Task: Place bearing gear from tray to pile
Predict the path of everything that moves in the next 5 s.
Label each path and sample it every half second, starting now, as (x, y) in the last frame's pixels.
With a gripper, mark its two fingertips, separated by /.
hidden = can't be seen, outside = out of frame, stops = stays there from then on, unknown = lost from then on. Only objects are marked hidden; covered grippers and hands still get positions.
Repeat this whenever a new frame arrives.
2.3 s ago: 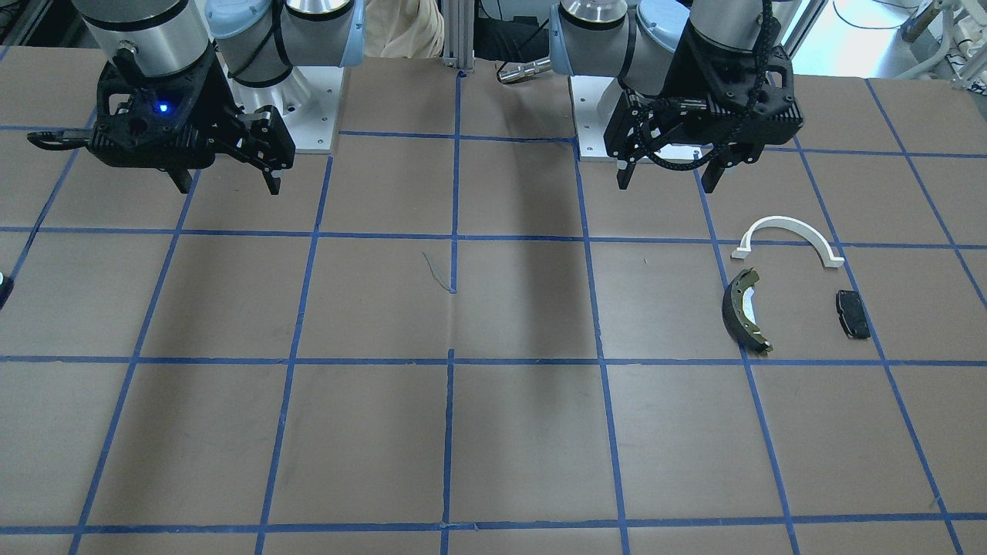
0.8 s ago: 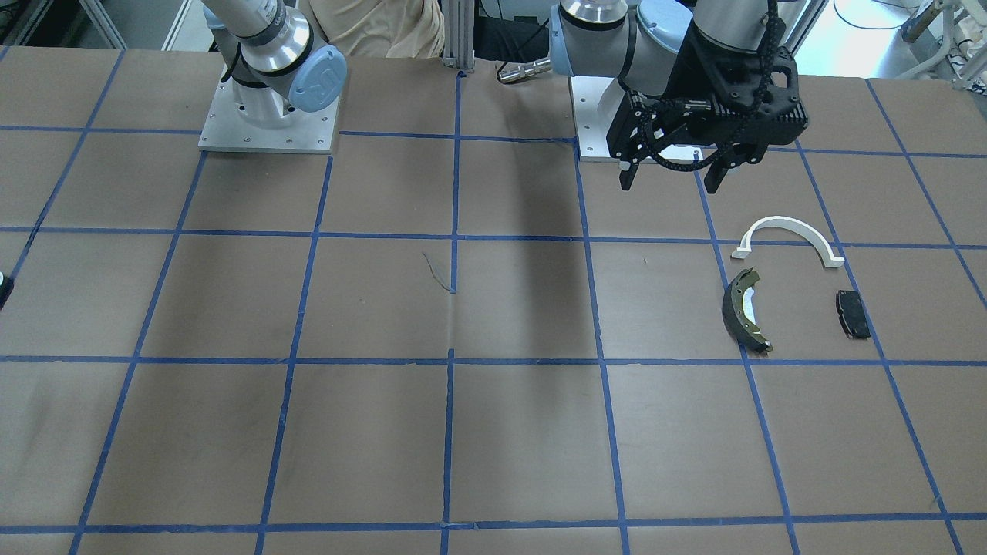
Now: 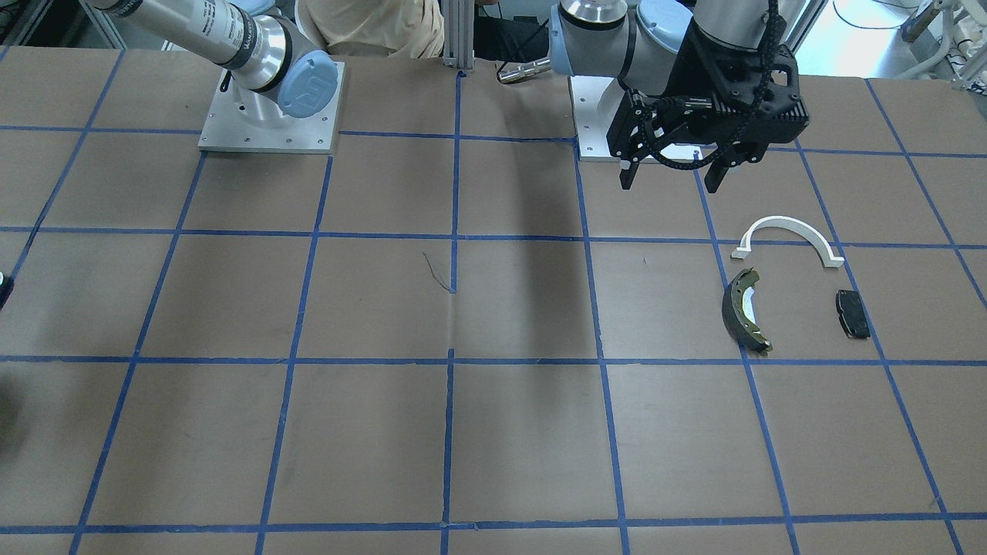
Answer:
robot's right gripper: outside outside outside outside outside outside (150, 363)/(132, 363) (370, 324)/(355, 324) (465, 304)/(451, 305) (476, 312)/(438, 317) (356, 331)/(293, 343)

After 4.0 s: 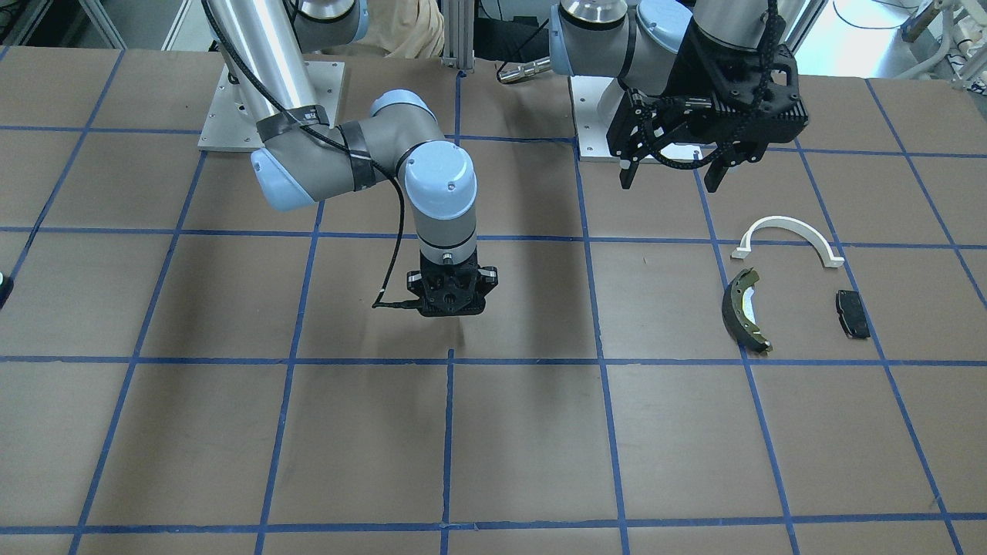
robot's left gripper: (704, 189)/(627, 185) (704, 188)/(627, 185) (704, 189)/(627, 185) (681, 222)/(609, 219) (585, 285)/(524, 290) (529, 293)/(476, 302) (512, 290)/(462, 298) (505, 288)/(456, 295) (493, 295)/(465, 298) (487, 300)/(474, 301) (554, 315)/(539, 316)
robot's right gripper: (461, 306)/(447, 306) (479, 309)/(444, 313) (375, 330)/(313, 341) (136, 339)/(65, 350) outside outside outside outside outside outside outside

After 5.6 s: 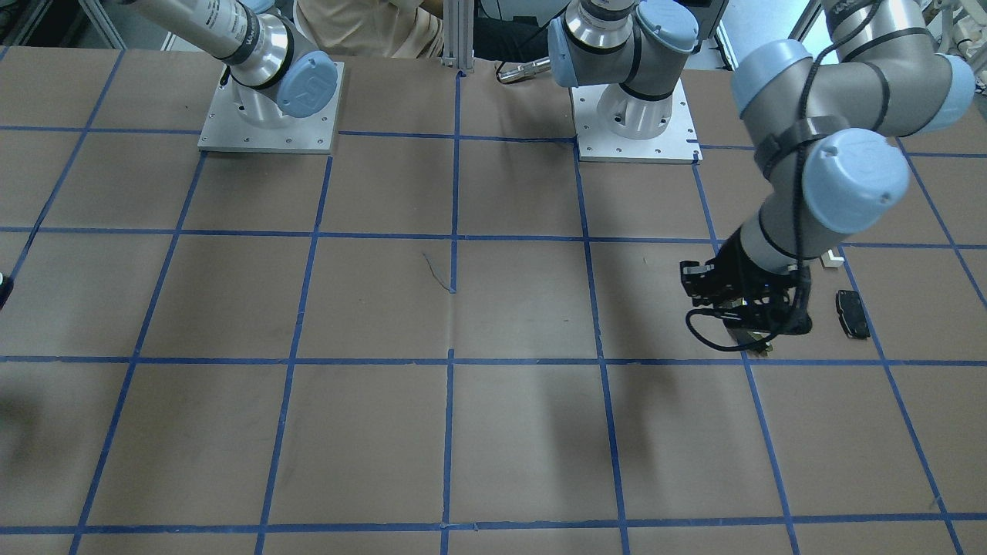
robot's left gripper: (707, 302)/(692, 301) (780, 302)/(765, 300) (808, 314)/(794, 312) (815, 324)/(802, 321) (830, 327)/(796, 319) (828, 325)/(773, 314) (740, 315)/(684, 313) (617, 310)/(562, 320) (526, 311)/(473, 323) (503, 319)/(453, 332) (494, 329)/(458, 337)
robot's right gripper: outside (56, 372)/(37, 375) (296, 336)/(280, 335) (443, 329)/(429, 328) (472, 327)/(456, 325) (455, 337)/(396, 335) (310, 301)/(237, 303) (267, 218)/(187, 215) stops

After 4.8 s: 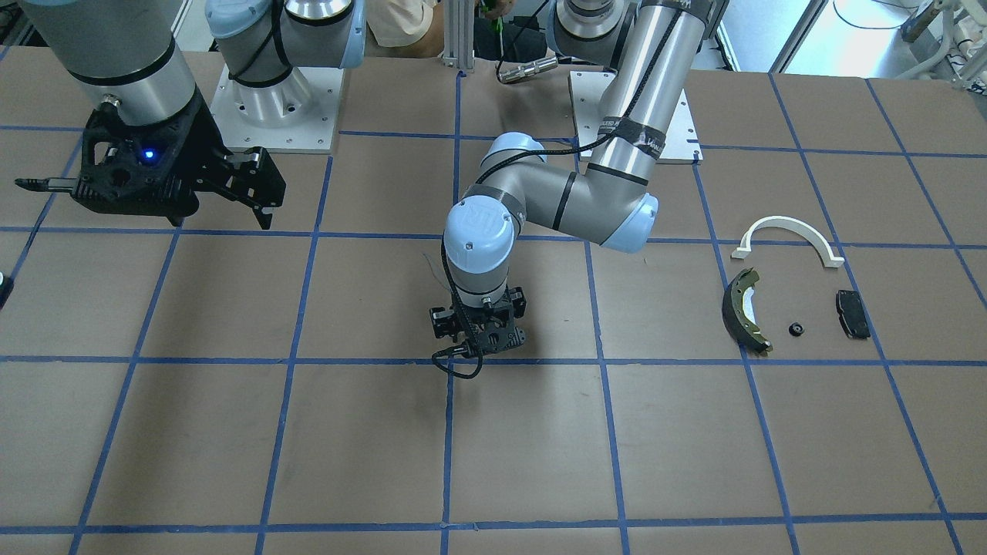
robot's left gripper: (501, 324)/(453, 336) (483, 332)/(468, 336) (538, 334)/(523, 336) (726, 318)/(711, 317) (825, 314)/(810, 311) (834, 325)/(819, 322) (849, 328)/(813, 321) (827, 304)/(767, 297) (729, 226)/(653, 217) (695, 188)/(618, 176) (696, 195)/(619, 185)

